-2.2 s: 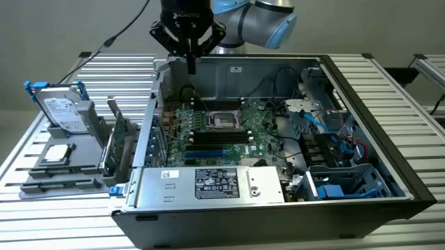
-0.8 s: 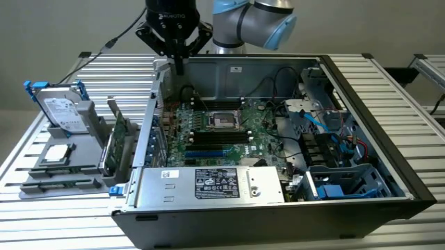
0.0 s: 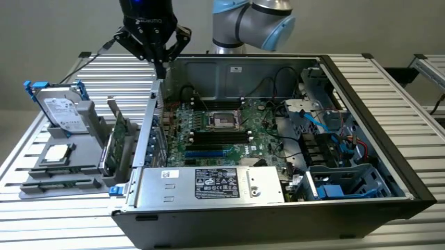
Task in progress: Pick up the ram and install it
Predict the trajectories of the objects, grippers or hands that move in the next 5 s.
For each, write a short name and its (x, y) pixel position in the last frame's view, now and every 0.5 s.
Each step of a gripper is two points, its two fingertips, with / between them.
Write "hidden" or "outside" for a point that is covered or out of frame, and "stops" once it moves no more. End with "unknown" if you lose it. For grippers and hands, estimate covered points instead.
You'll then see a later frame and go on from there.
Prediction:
gripper: (163, 75)/(162, 75) (151, 78)/(151, 78) (140, 82)/(140, 82) (129, 85)/(129, 85) (119, 89)/(119, 89) (110, 93)/(110, 93) (102, 99)/(101, 99) (91, 104)/(91, 104) (79, 108)/(79, 108) (67, 112)/(67, 112) (55, 115)/(55, 115)

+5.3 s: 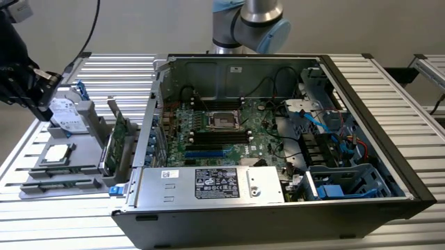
gripper: (48, 117)/(48, 117) (38, 120)/(38, 120) (35, 120)/(35, 120) (35, 120)/(35, 120) (35, 120)/(35, 120) (34, 121)/(33, 121) (35, 124)/(34, 124) (36, 126)/(36, 126) (38, 129)/(37, 129) (39, 131)/(39, 132) (40, 134)/(40, 134)

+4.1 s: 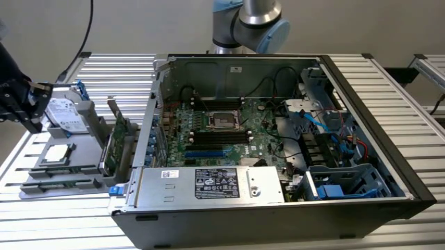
gripper: (38, 129)/(38, 130) (39, 132)/(39, 132) (41, 134)/(40, 134) (41, 136)/(41, 136) (42, 137)/(41, 137) (42, 138)/(41, 138) (41, 138)/(40, 138) (38, 139)/(38, 139) stops

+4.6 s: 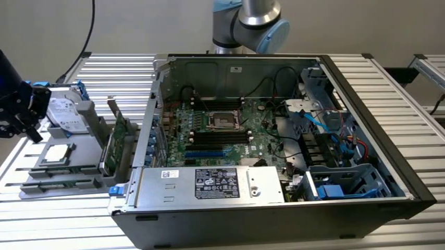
gripper: (37, 139)/(37, 139) (37, 140)/(36, 140) (36, 140)/(36, 140) (36, 140)/(36, 141) (36, 141)/(36, 141) (36, 141)/(35, 142) (35, 142)/(35, 142) (35, 142)/(35, 142) (35, 142)/(35, 142) (37, 139)/(34, 146) (39, 141)/(34, 149)

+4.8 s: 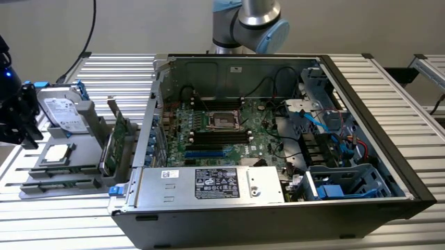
gripper: (38, 139)/(33, 148) (39, 144)/(35, 153) (41, 148)/(37, 157) (46, 151)/(42, 159) (50, 154)/(46, 163) (51, 159)/(47, 167) (52, 163)/(48, 172) (53, 170)/(49, 179) (57, 172)/(53, 181) (60, 175)/(56, 184) (62, 177)/(59, 186)

